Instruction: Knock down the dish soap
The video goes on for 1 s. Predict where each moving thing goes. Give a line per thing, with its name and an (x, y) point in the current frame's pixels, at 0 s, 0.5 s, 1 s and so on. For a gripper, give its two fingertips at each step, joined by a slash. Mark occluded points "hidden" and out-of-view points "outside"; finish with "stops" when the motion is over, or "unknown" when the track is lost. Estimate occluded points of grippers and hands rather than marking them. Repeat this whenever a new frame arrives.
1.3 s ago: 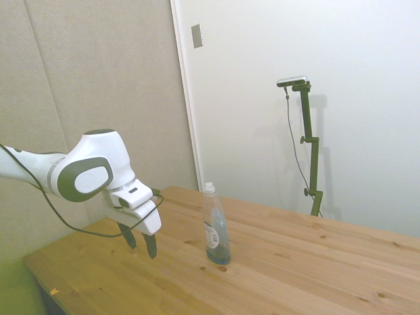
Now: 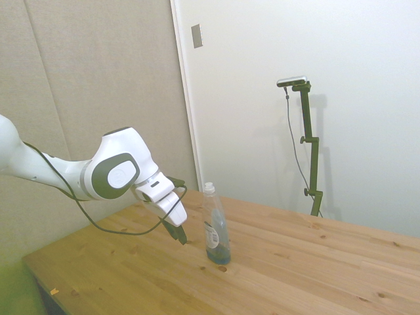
clear bottle of blue dish soap: (216, 229) (216, 229) (227, 225)
robot gripper: (184, 244)/(176, 240) (189, 237)/(187, 236) (218, 220)/(217, 220)

